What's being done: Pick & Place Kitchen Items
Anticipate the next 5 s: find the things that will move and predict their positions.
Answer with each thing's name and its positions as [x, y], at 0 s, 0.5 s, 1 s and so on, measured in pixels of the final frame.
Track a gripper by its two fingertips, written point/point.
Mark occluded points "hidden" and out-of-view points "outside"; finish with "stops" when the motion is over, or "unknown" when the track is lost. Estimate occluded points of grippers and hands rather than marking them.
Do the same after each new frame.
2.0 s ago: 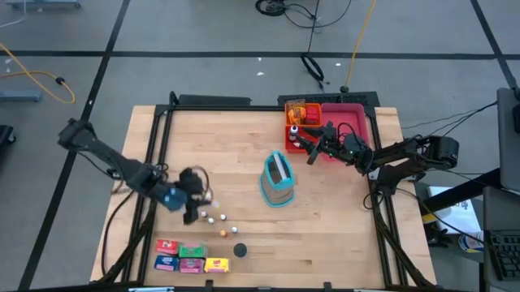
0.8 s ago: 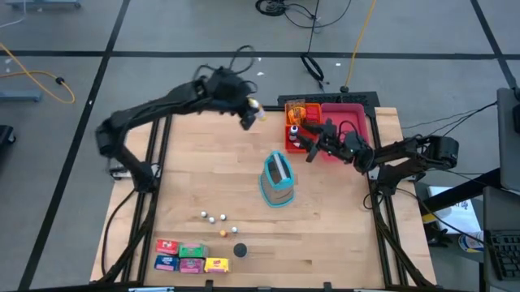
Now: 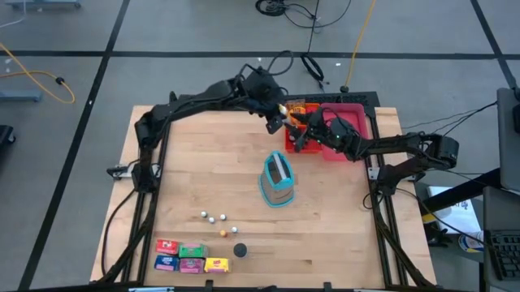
yellow bottle with white cap: [284, 113] [288, 117] [290, 117] [293, 114] [310, 123] [310, 129] [301, 133] [295, 134] stops
robot's left gripper: [283, 111]/[286, 116] [289, 119]/[291, 124] [288, 116]/[292, 126] [279, 114]/[283, 125] [274, 112]/[277, 123] [265, 107]/[269, 118] [251, 111]/[254, 123] [240, 114]/[244, 126] stops
robot's right gripper: [285, 123]/[290, 114] [283, 121]/[288, 115] [285, 119]/[287, 116] [289, 117]/[291, 114] [305, 125]/[307, 123] [303, 132]/[306, 130] [295, 138]/[297, 135] [288, 139]/[290, 136] [287, 139]/[291, 135] [287, 138]/[291, 133] [287, 137]/[292, 131]

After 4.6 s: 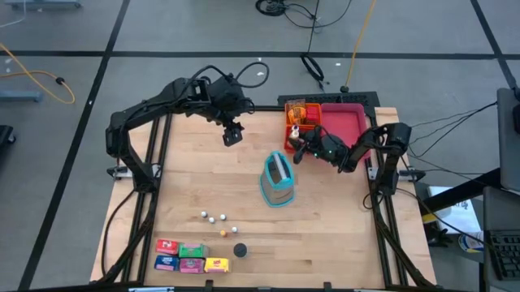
robot's left gripper: [240, 116]/[244, 128] [239, 118]/[243, 131] [233, 145]/[234, 159] [223, 183]/[222, 196] [224, 205]/[222, 218] [223, 207]/[222, 220] [223, 208]/[223, 220] [224, 209]/[224, 221] [225, 215]/[225, 219] [226, 215]/[226, 218] [229, 207]/[229, 210]
robot's right gripper: [287, 137]/[292, 132] [287, 137]/[292, 130] [294, 136]/[299, 129] [302, 139]/[307, 131] stops

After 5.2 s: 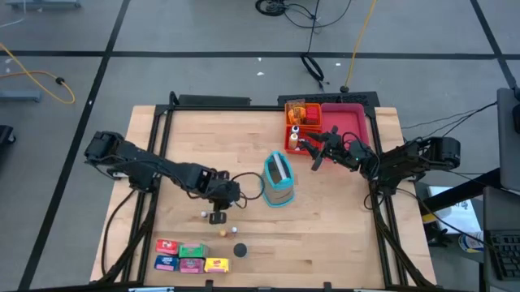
small brown bottle with white cap: hidden hidden [262, 132] [273, 129] [285, 125] [287, 124] [288, 123] [288, 124] hidden [225, 155] [225, 155]
robot's left gripper: [232, 202]/[231, 205] [247, 173]/[247, 176] [264, 137]/[264, 140] [278, 121]/[279, 124] [289, 124]/[289, 127] [291, 123]/[292, 127] [291, 124]/[292, 127] [291, 124]/[291, 127] [289, 119]/[291, 125] [287, 118]/[289, 126] [244, 117]/[246, 125]
robot's right gripper: [301, 141]/[306, 134] [301, 141]/[306, 134] [301, 141]/[306, 134] [302, 137]/[306, 129] [289, 129]/[294, 121] [284, 127]/[289, 120] [286, 125]/[288, 122] [286, 125]/[287, 123] [287, 124]/[287, 123] [288, 122]/[288, 122] [293, 124]/[293, 124]

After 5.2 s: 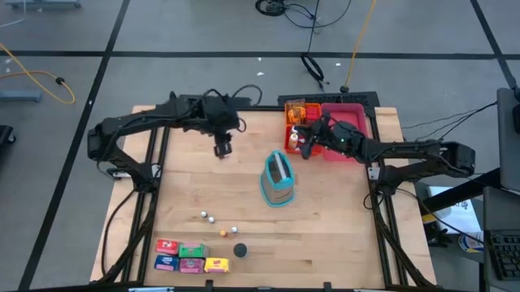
small brown bottle with white cap: [225, 155] [225, 155] [225, 155] [225, 155] [225, 155] [225, 155] [228, 153] [239, 139] [251, 132] [263, 133] [268, 135]
robot's left gripper: [231, 129]/[232, 137] [222, 144]/[223, 152] [221, 145]/[223, 156] [222, 147]/[225, 158] [221, 150]/[224, 161] [222, 153]/[225, 163] [224, 158]/[224, 160] [236, 142]/[236, 144] [256, 131]/[256, 133] [266, 134]/[267, 136] [270, 136]/[270, 138]
robot's right gripper: [295, 127]/[295, 127] [294, 131]/[294, 131] [294, 131]/[294, 130] [294, 131]/[294, 130] [294, 131]/[294, 130] [294, 131]/[294, 131] [294, 130]/[294, 130] [292, 128]/[292, 128] [289, 134]/[289, 132] [290, 136]/[290, 127] [276, 136]/[276, 127]

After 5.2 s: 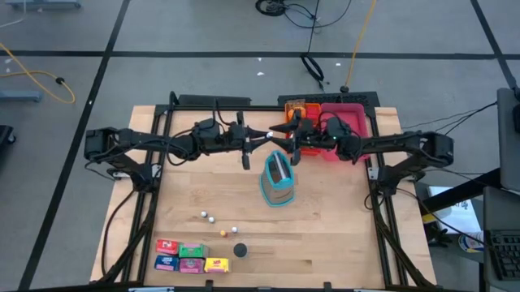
small brown bottle with white cap: [268, 135] [268, 135] [268, 135] [282, 130] [303, 133] [314, 139] [310, 141] [302, 142] stops
robot's left gripper: [270, 136]/[270, 138] [270, 136]/[270, 139] [269, 135]/[270, 139] [261, 129]/[263, 135] [247, 137]/[249, 143] stops
robot's right gripper: [270, 136]/[270, 128] [268, 133]/[268, 131] [268, 134]/[268, 132] [279, 128]/[280, 126] [302, 130]/[304, 129] [314, 138]/[315, 137] [313, 140]/[315, 139] [309, 145]/[311, 143] stops

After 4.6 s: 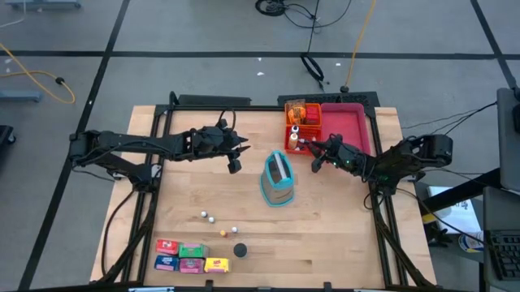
small dark bottle with white cap: [204, 214] [204, 214] [204, 214] [204, 214] [204, 214] [204, 214] [204, 214] [205, 213] [205, 212] [208, 205] [220, 172]
robot's left gripper: [248, 140]/[250, 146] [245, 142]/[247, 148] [227, 173]/[227, 180] [213, 197]/[212, 203] [205, 209]/[204, 215] [204, 210]/[204, 216] [202, 210]/[202, 216] [203, 211]/[203, 217] [206, 212]/[206, 214] [207, 209]/[207, 211] [213, 182]/[214, 183]

